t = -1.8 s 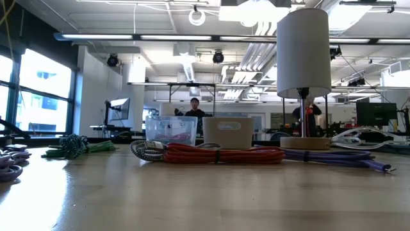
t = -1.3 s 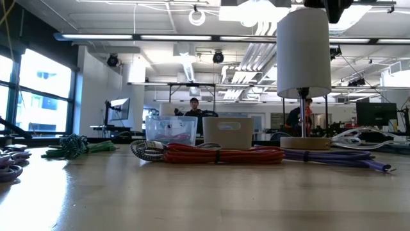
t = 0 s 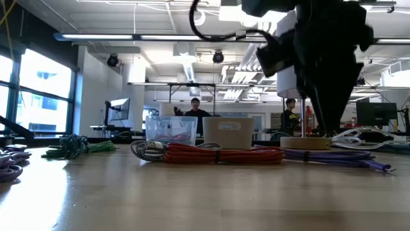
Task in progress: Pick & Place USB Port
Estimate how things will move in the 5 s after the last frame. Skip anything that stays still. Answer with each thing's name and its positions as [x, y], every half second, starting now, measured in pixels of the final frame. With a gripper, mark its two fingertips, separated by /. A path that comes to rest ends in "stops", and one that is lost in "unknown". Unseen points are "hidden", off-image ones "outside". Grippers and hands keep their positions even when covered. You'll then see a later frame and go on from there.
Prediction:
purple cable bundle: [324, 158] [324, 157] [324, 145] [324, 90] [265, 58] [218, 40] [223, 67] [227, 93] [229, 108] hidden hidden
robot's right gripper: [330, 132]/[325, 133] [339, 178]/[335, 177] [337, 180]/[337, 180] [334, 97]/[333, 97] [240, 7]/[241, 8] [216, 46]/[218, 46] [225, 75]/[227, 76] [228, 85]/[229, 86] [218, 90]/[226, 92] [198, 46]/[201, 55] outside

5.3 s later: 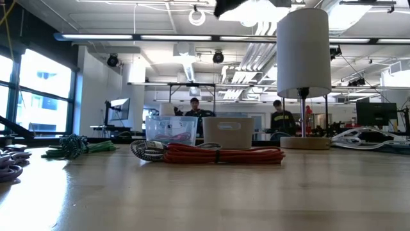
black-and-white braided cable: [174, 151] [174, 151] [174, 151] [174, 151] [174, 151] [179, 144] [186, 132] [194, 119] hidden hidden hidden
robot's right gripper: [224, 7]/[216, 15] [228, 71]/[217, 71] [226, 109]/[214, 108] [217, 125]/[206, 124] [213, 138]/[203, 135] [214, 149]/[203, 146] [216, 169]/[212, 167] [228, 148]/[228, 148] [236, 14]/[236, 15] outside outside

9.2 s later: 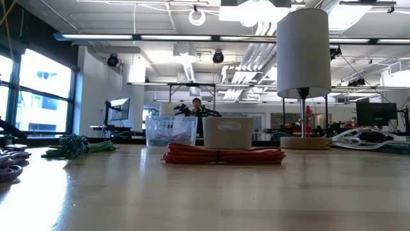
black-and-white braided cable: hidden hidden hidden hidden hidden hidden [140, 16] [157, 46] [166, 73] [167, 89] [168, 92]
robot's left gripper: outside outside outside outside outside outside outside [165, 41]/[165, 40] [172, 68]/[172, 68] [172, 84]/[173, 84] [173, 89]/[174, 87]

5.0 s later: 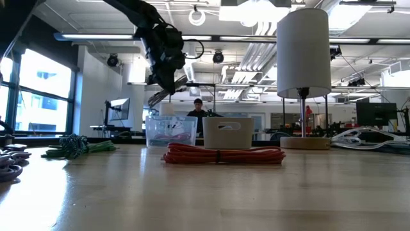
black-and-white braided cable: [168, 92] [170, 101] [171, 115] [172, 130] [172, 135] stops
robot's left gripper: [173, 89]/[174, 87] [175, 98]/[176, 97] [174, 103]/[178, 99] [173, 85]/[175, 72] outside outside outside outside outside outside outside
robot's right gripper: outside outside outside outside outside outside outside [253, 42]/[243, 52] [248, 97]/[239, 102] [235, 122]/[228, 124] [250, 161]/[242, 161]

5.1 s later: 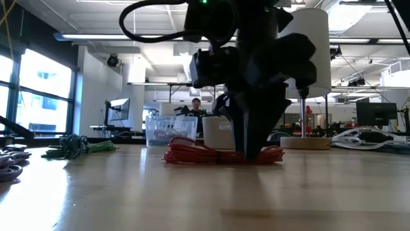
red cable bundle: [223, 153] [221, 118] [219, 82] [217, 47] [221, 65] [226, 83] [229, 97] hidden hidden hidden hidden
robot's right gripper: [251, 168]/[242, 167] [251, 185]/[251, 184] [252, 153]/[252, 153] [220, 52]/[221, 52] [225, 60]/[226, 60] [226, 91]/[226, 91] [225, 96]/[228, 96] [198, 78]/[206, 85] outside outside outside

